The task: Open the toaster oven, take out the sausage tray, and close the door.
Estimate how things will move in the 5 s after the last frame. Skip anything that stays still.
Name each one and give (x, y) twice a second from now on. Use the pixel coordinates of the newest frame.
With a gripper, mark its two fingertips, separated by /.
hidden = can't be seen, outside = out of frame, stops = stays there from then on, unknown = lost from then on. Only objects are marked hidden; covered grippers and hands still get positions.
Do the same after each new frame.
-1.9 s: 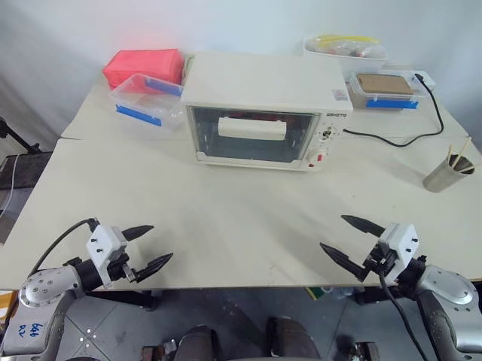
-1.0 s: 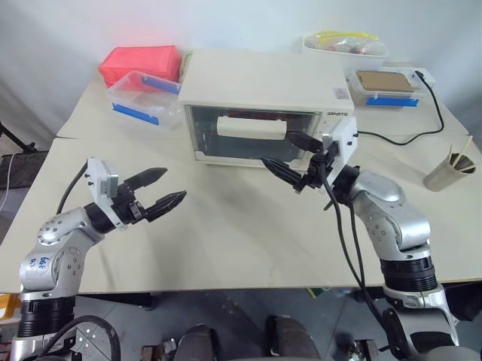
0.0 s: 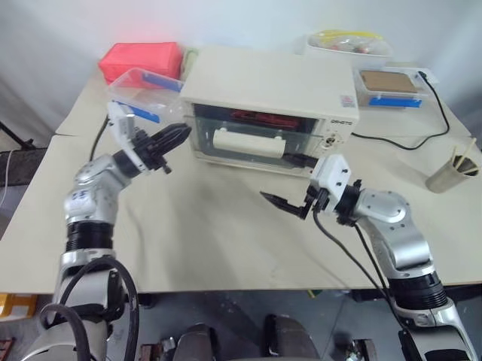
glass oven door with white handle: (249, 145) (244, 138) (241, 138) (239, 142) (238, 161) (242, 183) (237, 193) (235, 194) (231, 194) (227, 193) (225, 192)
ridged metal baking tray: (252, 114) (246, 115) (242, 114) (241, 114) (242, 115) (249, 116) (245, 115) (240, 115) (233, 115) (230, 115) (228, 123)
red sausage: (268, 114) hidden hidden hidden (256, 114) (263, 115) (259, 114) (253, 114) (247, 113) (244, 113) (243, 120)
red sausage: (251, 116) (242, 117) (239, 117) (238, 117) (239, 117) (245, 117) (242, 116) (236, 116) (229, 116) (227, 115) (226, 125)
red sausage: (277, 120) (269, 121) (265, 120) (265, 121) (266, 120) (272, 121) (269, 120) (263, 120) (256, 119) (251, 118) (251, 128)
left gripper: (186, 124)/(192, 129) (155, 150)/(166, 158) (151, 151)/(163, 162) (160, 157)/(173, 174) (183, 137)/(189, 145) (203, 164)/(205, 167) (194, 177)/(204, 194) (176, 180)/(194, 200) (168, 176)/(191, 197) (177, 152)/(200, 176) (183, 118)/(202, 141)
right gripper: (282, 156)/(260, 192) (269, 167)/(253, 203) (275, 152)/(254, 184) (272, 144)/(248, 175) (270, 172)/(252, 210) (302, 210)/(285, 245) (322, 177)/(297, 210) (278, 141)/(265, 160) (240, 122)/(238, 129) (237, 121)/(237, 126) (238, 131)/(238, 135)

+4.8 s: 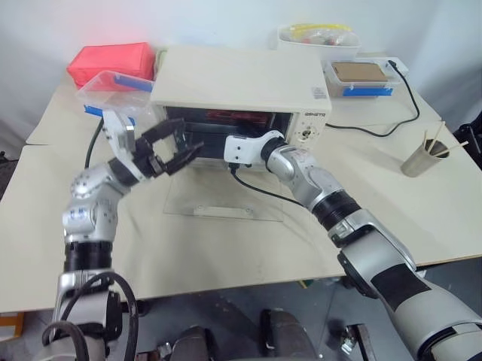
glass oven door with white handle: (225, 193) (224, 191) (222, 188) (228, 188) (228, 188) (229, 188) (229, 188) (231, 187) (234, 185) (236, 171) (245, 139)
ridged metal baking tray: (227, 114) (230, 135) (232, 155) (232, 170) (219, 168) (206, 176) (185, 188) (150, 197) (109, 199) (100, 197) (133, 193)
red sausage: (242, 113) (246, 132) (250, 150) (249, 168) (235, 166) (223, 172) (215, 181) (189, 181) (140, 171) (122, 170) (161, 168)
red sausage: (226, 115) (227, 141) (228, 167) (223, 182) (208, 181) (197, 188) (186, 199) (163, 204) (129, 200) (120, 197) (152, 196)
red sausage: (249, 117) (254, 143) (259, 169) (261, 182) (249, 179) (238, 184) (223, 192) (194, 191) (152, 178) (139, 172) (177, 174)
left gripper: (185, 120)/(204, 143) (181, 117)/(198, 139) (178, 114)/(192, 135) (159, 158)/(160, 165) (163, 165)/(160, 180) (177, 176)/(173, 185) (164, 191)/(160, 197) (132, 205)/(130, 211) (97, 216)/(97, 222) (92, 218)/(93, 224) (122, 210)/(122, 215)
right gripper: (236, 120)/(236, 124) (240, 148)/(241, 152) (245, 176)/(246, 181) (246, 190)/(248, 194) (234, 187)/(237, 193) (224, 193)/(228, 198) (242, 192)/(241, 207) (275, 199)/(273, 213) (293, 212)/(293, 215) (289, 193)/(288, 196) (312, 169)/(308, 177)

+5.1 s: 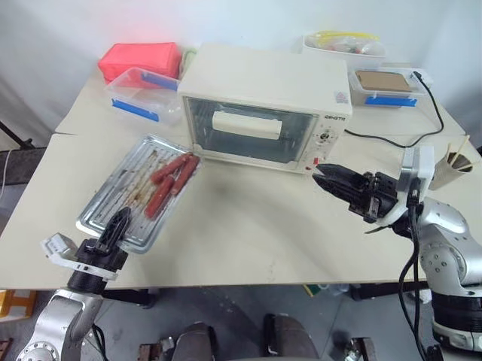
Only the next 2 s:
glass oven door with white handle: (247, 132) (256, 133) (265, 136) (263, 137) (251, 136)
ridged metal baking tray: (141, 193) (210, 205) (252, 216) (266, 223) (259, 224)
red sausage: (170, 168) (241, 194) (282, 219) (295, 230) (287, 230)
red sausage: (159, 196) (215, 214) (254, 227) (267, 234) (260, 234)
red sausage: (185, 174) (247, 205) (284, 232) (295, 244) (286, 244)
left gripper: (129, 208)/(128, 214) (188, 211)/(185, 216) (230, 213)/(226, 216) (247, 212)/(240, 214) (204, 215)/(206, 223)
right gripper: (316, 165)/(312, 175) (349, 214)/(337, 252) (379, 235)/(359, 273) (389, 238)/(365, 276) (378, 228)/(357, 268)

